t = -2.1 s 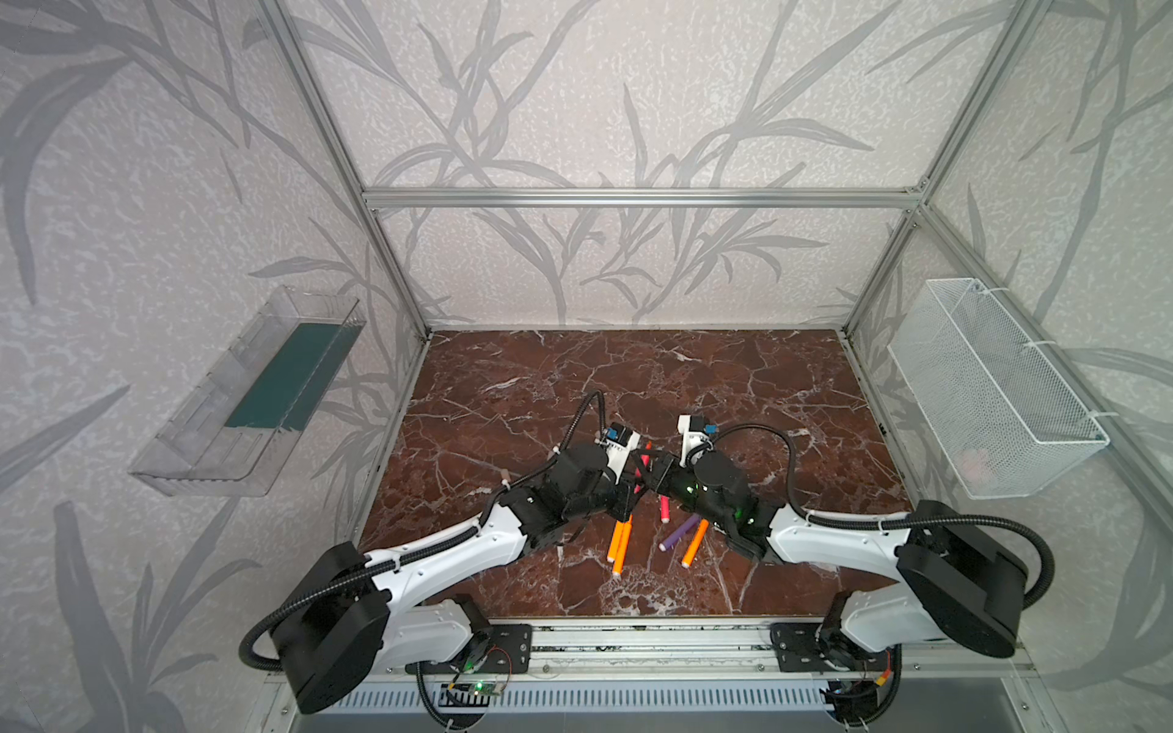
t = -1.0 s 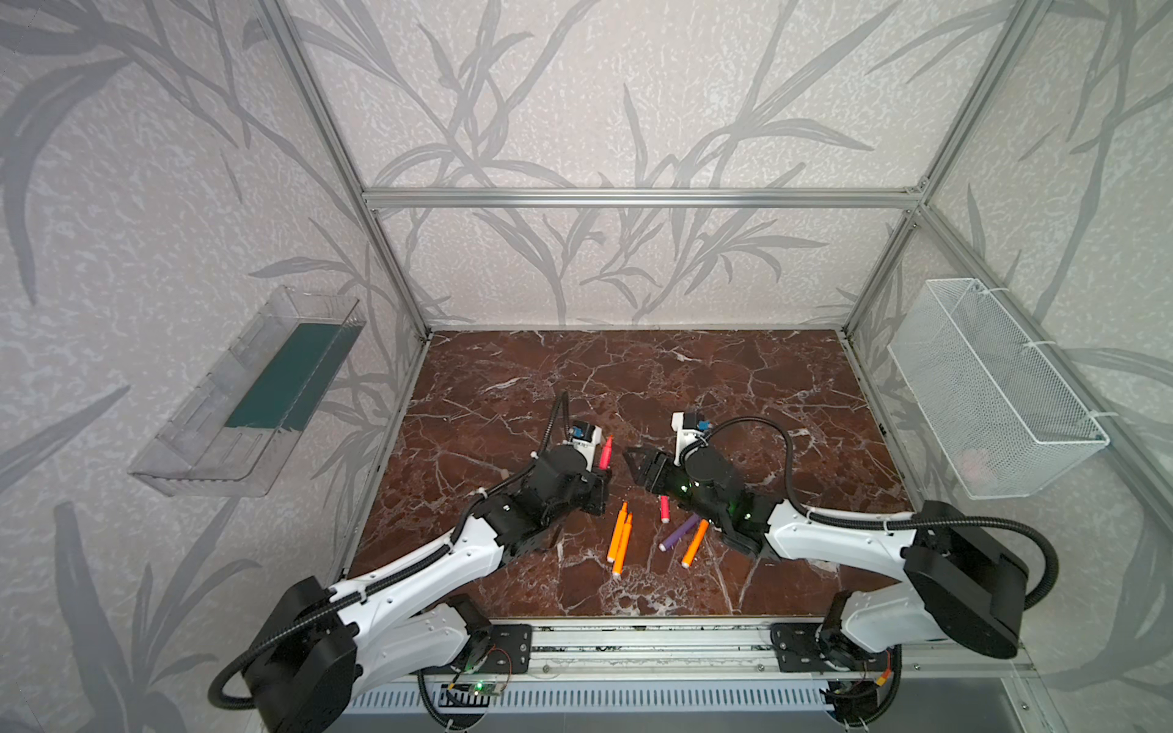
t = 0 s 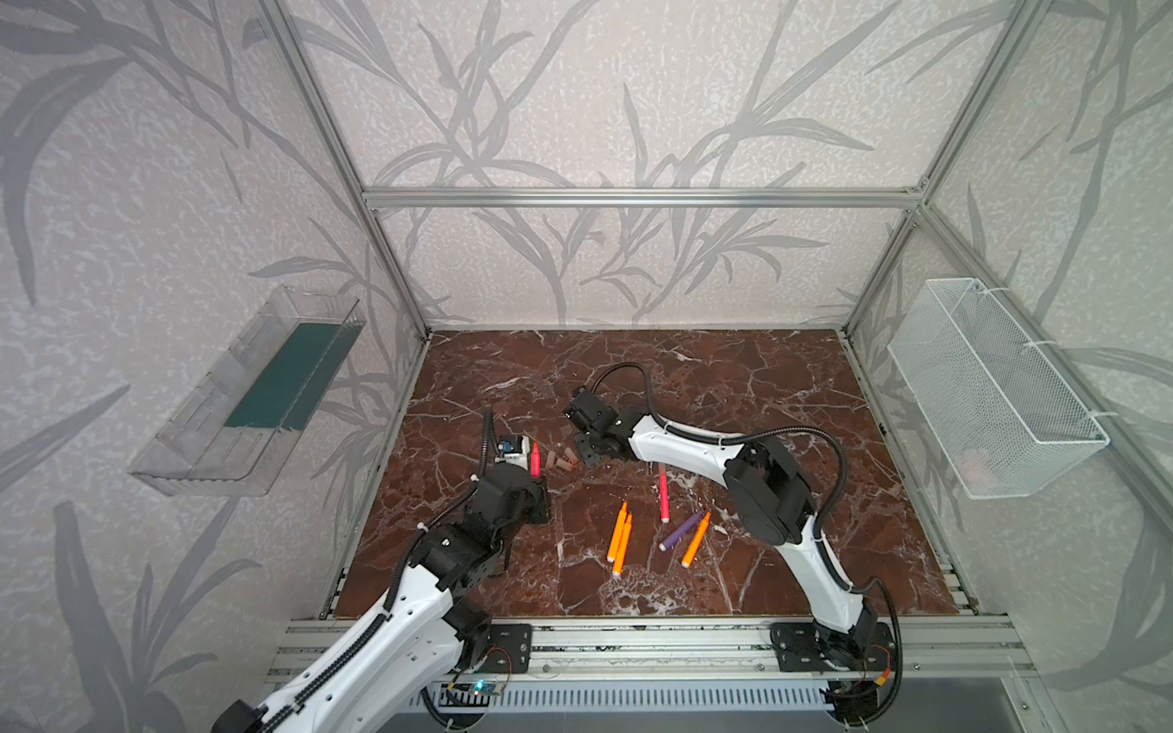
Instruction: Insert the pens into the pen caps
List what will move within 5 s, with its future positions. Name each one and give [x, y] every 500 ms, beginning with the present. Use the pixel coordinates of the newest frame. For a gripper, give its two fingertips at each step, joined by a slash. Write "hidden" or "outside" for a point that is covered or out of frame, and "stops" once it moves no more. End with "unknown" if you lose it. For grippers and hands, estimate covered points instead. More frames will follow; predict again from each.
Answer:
pink pen: [535, 467] [537, 467] [537, 467] [542, 466] [565, 464] [632, 484] [661, 483] [665, 480] [665, 479] [661, 482] [650, 484]
translucent pink pen cap: hidden [596, 447] [596, 447] [600, 455] hidden [686, 449] [682, 446] [678, 445] [674, 448] [670, 455] [659, 457]
robot's left gripper: [536, 481]/[541, 480] [537, 481]/[542, 480] [537, 480]/[542, 480] [540, 480]/[546, 480] [564, 477]/[569, 477] [633, 502]/[638, 503] [665, 494]/[669, 496] [667, 495]/[672, 497] [667, 494]/[671, 496] [662, 491]/[667, 493] [650, 491]/[655, 493]
robot's right gripper: [583, 444]/[606, 433] [590, 434]/[603, 428] [591, 437]/[601, 433] [598, 443]/[603, 441] [622, 427]/[627, 425] [677, 436]/[681, 437] [682, 437]/[685, 439] [679, 435]/[681, 437] [675, 442]/[678, 443] [669, 450]/[672, 451] [654, 452]/[659, 453]

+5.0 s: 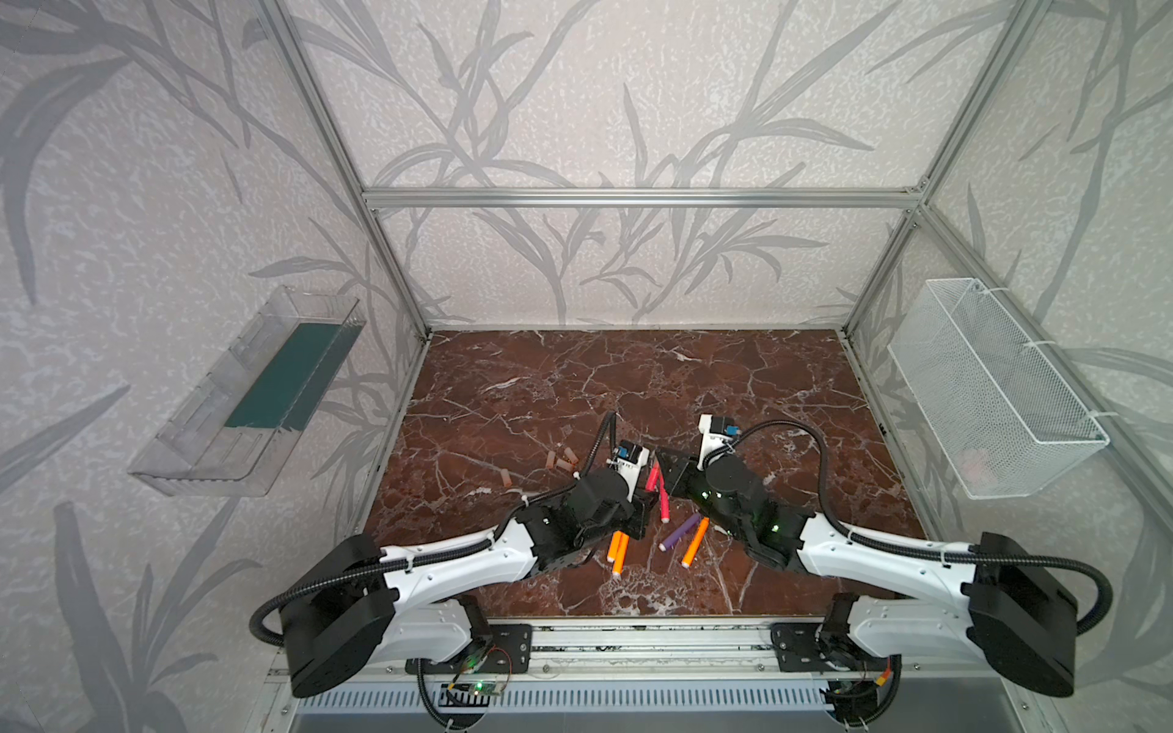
translucent pink pen cap: [660, 456] [654, 460] [660, 456] [660, 458] [660, 460] [658, 460] hidden hidden hidden hidden [634, 440]
robot's left gripper: [651, 491]/[655, 493] [650, 485]/[655, 487] [654, 494]/[659, 497] [655, 495]/[660, 498] [654, 492]/[658, 494] [648, 486]/[652, 489] [627, 470]/[632, 473] [640, 484]/[644, 488] [629, 484]/[633, 487] [642, 494]/[645, 498] [641, 470]/[645, 473]
robot's right gripper: [656, 452]/[660, 453] [644, 456]/[666, 458] [655, 447]/[682, 450] [651, 445]/[665, 447] [650, 444]/[654, 445] [647, 442]/[651, 442] [628, 437]/[632, 438] [636, 446]/[640, 445] [626, 448]/[631, 449] [634, 454]/[639, 454] [635, 479]/[652, 474]

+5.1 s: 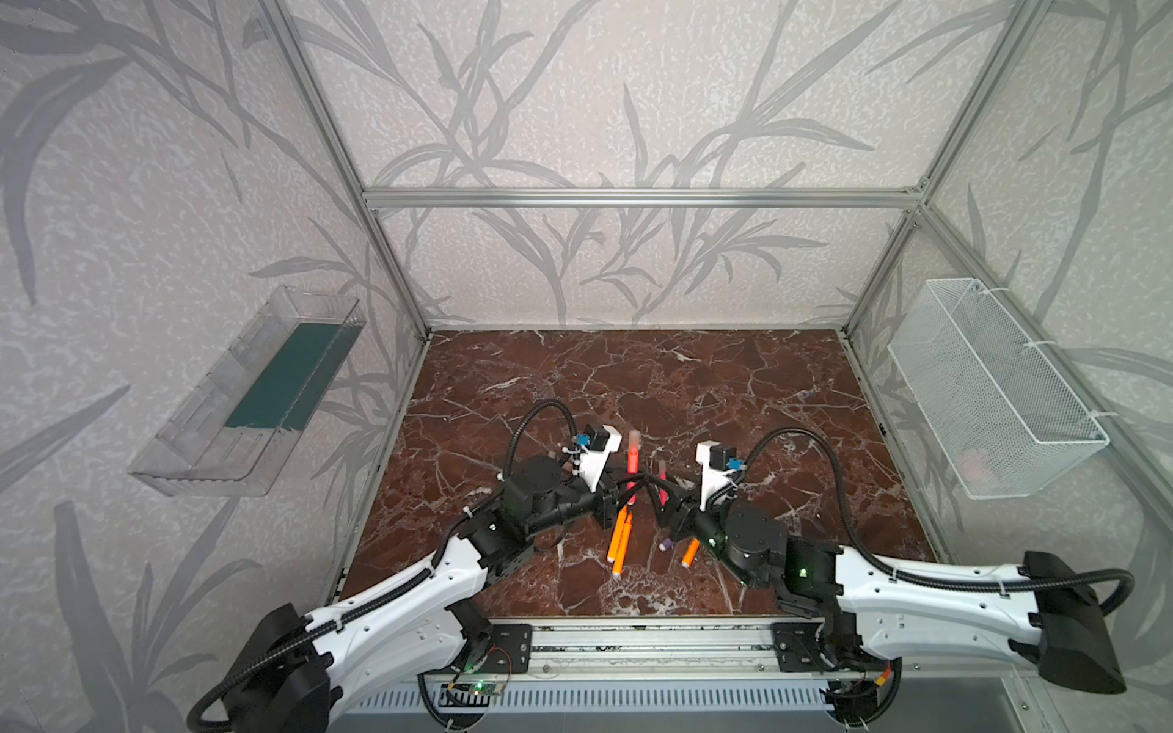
pink pen: [632, 465] [643, 480] [662, 483] [695, 486] [692, 481] [682, 482] stops
translucent pink pen cap: [634, 440] [649, 454] hidden hidden hidden hidden hidden [680, 456] stops
robot's left gripper: [644, 473]/[648, 477] [655, 487]/[658, 491] [653, 494]/[656, 498] [601, 481]/[629, 493] [570, 491]/[600, 498] [566, 494]/[597, 500] [559, 495]/[593, 501] [562, 507]/[595, 512] [587, 541]/[611, 548] [605, 533]/[625, 538] [604, 534]/[624, 539]
robot's right gripper: [646, 477]/[665, 471] [637, 476]/[660, 466] [634, 465]/[639, 463] [696, 448]/[701, 449] [683, 446]/[688, 447] [676, 460]/[686, 461] [664, 453]/[705, 456] [670, 445]/[708, 445] [686, 453]/[722, 449] [688, 462]/[720, 459] [659, 474]/[684, 458]

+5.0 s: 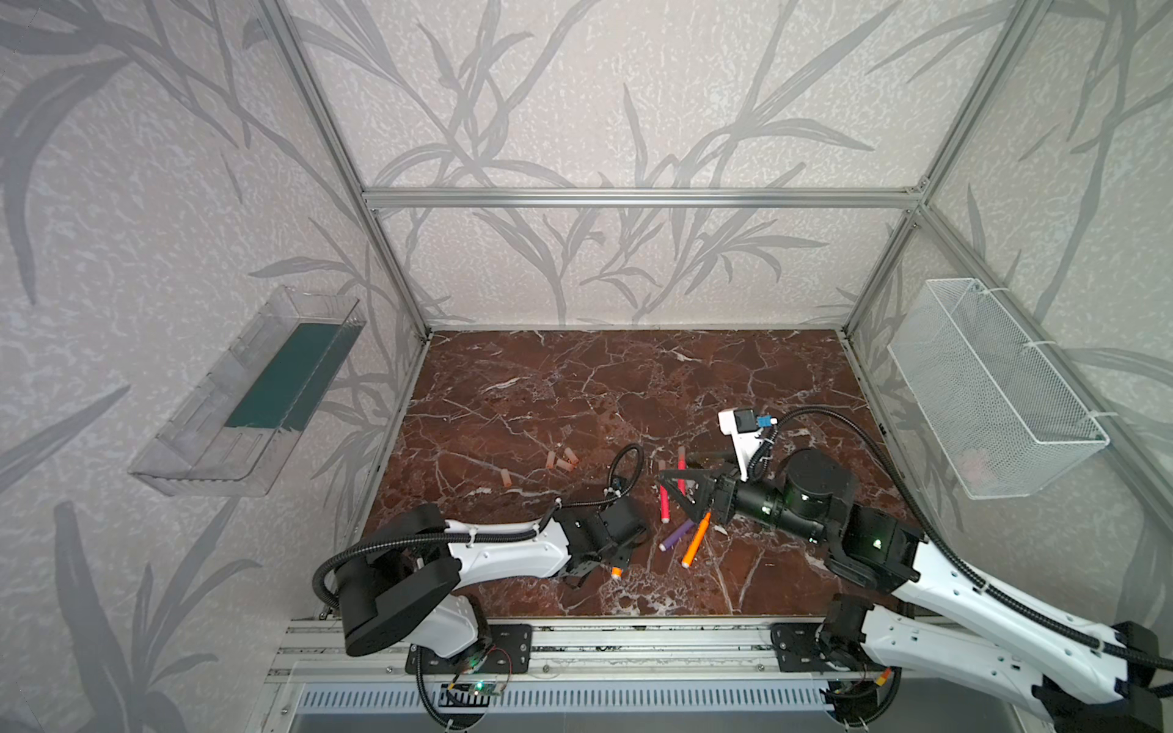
orange pen: hidden hidden hidden hidden hidden hidden [599, 498] [606, 488] [617, 488] stops
robot's left gripper: [605, 534]/[625, 539] [593, 530]/[615, 536] [586, 526]/[610, 532] [587, 531]/[609, 537] [597, 530]/[611, 533] [599, 529]/[606, 531] [593, 519]/[598, 520] [602, 499]/[607, 500] [615, 502]/[620, 504] [618, 502]/[623, 503] [616, 496]/[630, 501]
robot's right gripper: [659, 474]/[684, 458] [654, 467]/[683, 455] [645, 465]/[676, 455] [645, 465]/[677, 454] [656, 456]/[694, 449] [667, 463]/[706, 459] [672, 473]/[710, 473] [650, 473]/[680, 477] [616, 467]/[636, 472] [615, 470]/[621, 472] [614, 472]/[617, 474]

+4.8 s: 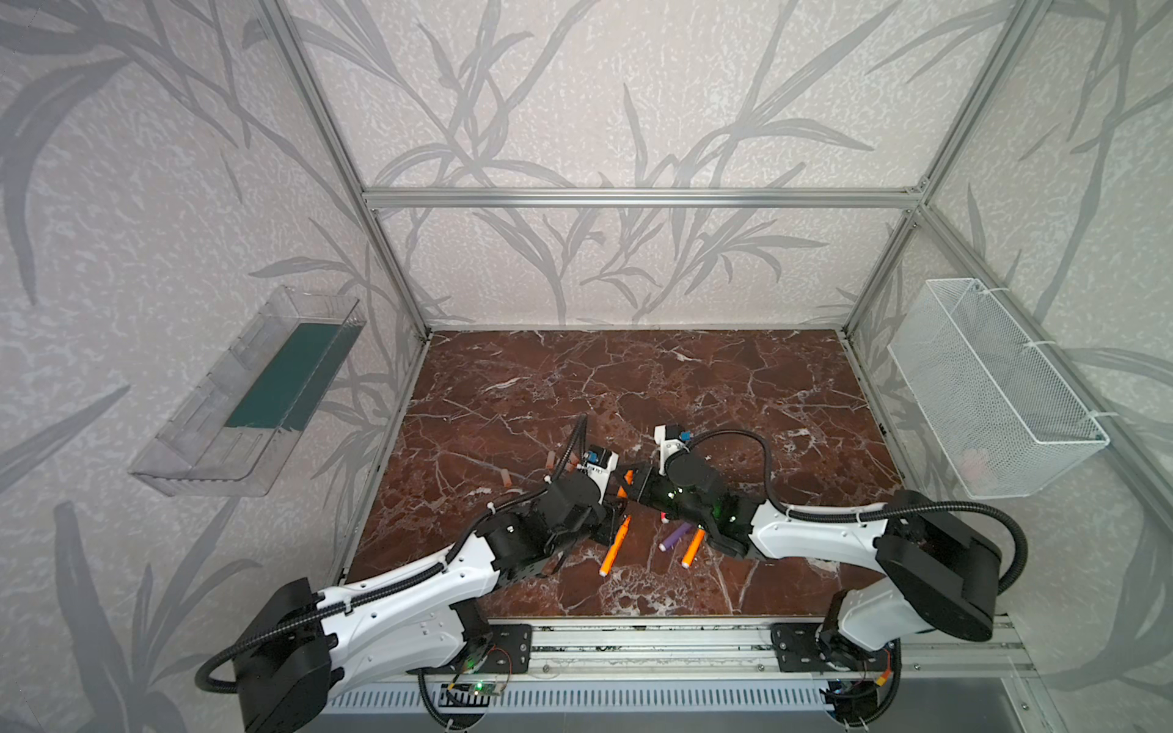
orange pen: [623, 489] [621, 493] [619, 493] [564, 464] [519, 458] [509, 461] [505, 456] [504, 454] [504, 454] [522, 453] [564, 477]
robot's left gripper: [617, 499]/[626, 503] [616, 499]/[632, 506] [622, 501]/[626, 502] [565, 483]/[571, 483] [517, 457]/[523, 456] [512, 464]/[518, 463] [505, 461]/[511, 459] [506, 461]/[511, 460] [506, 461]/[511, 460] [519, 461]/[525, 460] [565, 466]/[570, 465]
robot's right gripper: [613, 471]/[617, 472] [612, 474]/[615, 476] [610, 473]/[612, 475] [618, 466]/[639, 472] [594, 452]/[622, 444] [563, 452]/[583, 441] [564, 448]/[579, 439] [566, 451]/[578, 445] [570, 449]/[574, 446] [596, 445]/[601, 444] [678, 424]/[683, 424]

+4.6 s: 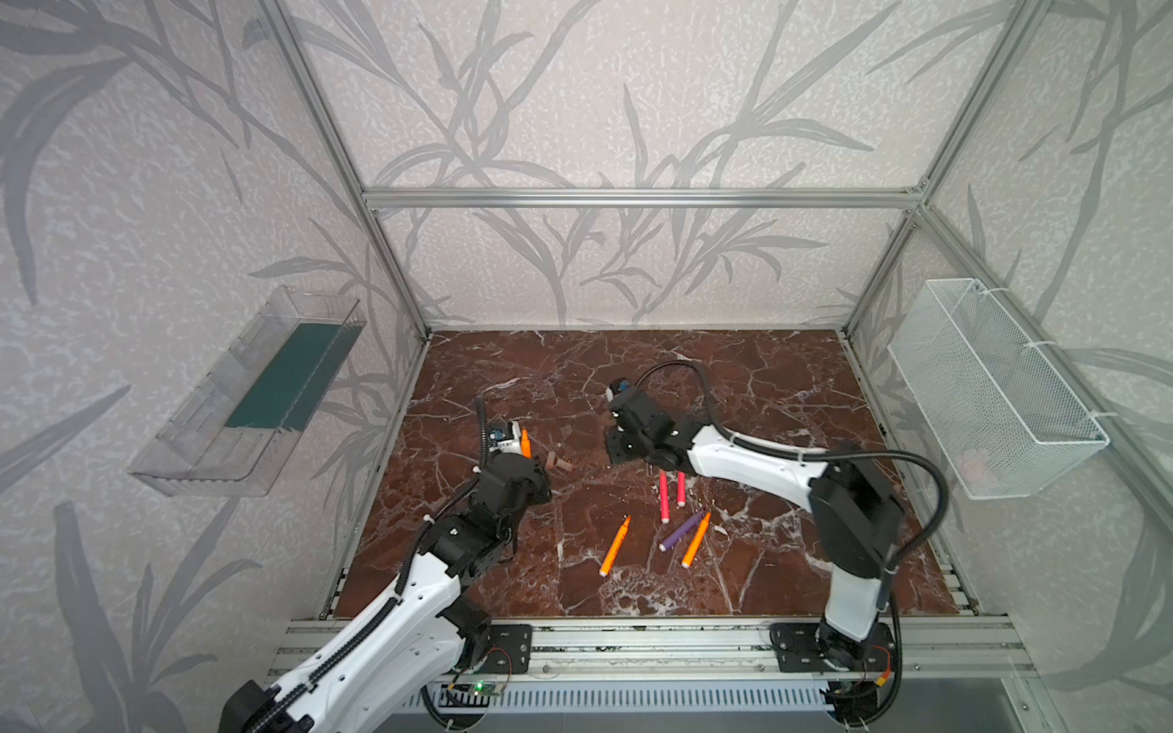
orange pen: [526, 453] [573, 483] [621, 513] [645, 515] [665, 524] [671, 528] [671, 517] [671, 514] [668, 511] [662, 507] [657, 503]
translucent orange pen cap: hidden hidden [707, 475] [717, 476] [700, 473] [693, 476] [690, 478] [687, 480] [681, 479] [674, 478] [667, 477]
robot's left gripper: [529, 461]/[535, 460] [579, 473]/[584, 472] [632, 527]/[637, 529] [652, 525]/[656, 527] [671, 534]/[676, 537] [677, 538]/[681, 541] [678, 524]/[682, 527] [678, 522]/[683, 525] [678, 518]/[683, 521] [677, 513]/[682, 516] [667, 505]/[672, 507]
robot's right gripper: [611, 436]/[616, 435] [687, 427]/[692, 427] [705, 468]/[709, 468] [715, 471]/[718, 472] [698, 465]/[701, 467] [688, 465]/[690, 466] [686, 471]/[688, 472] [683, 473]/[685, 474] [680, 476]/[682, 476] [675, 475]/[677, 475] [664, 470]/[667, 471]

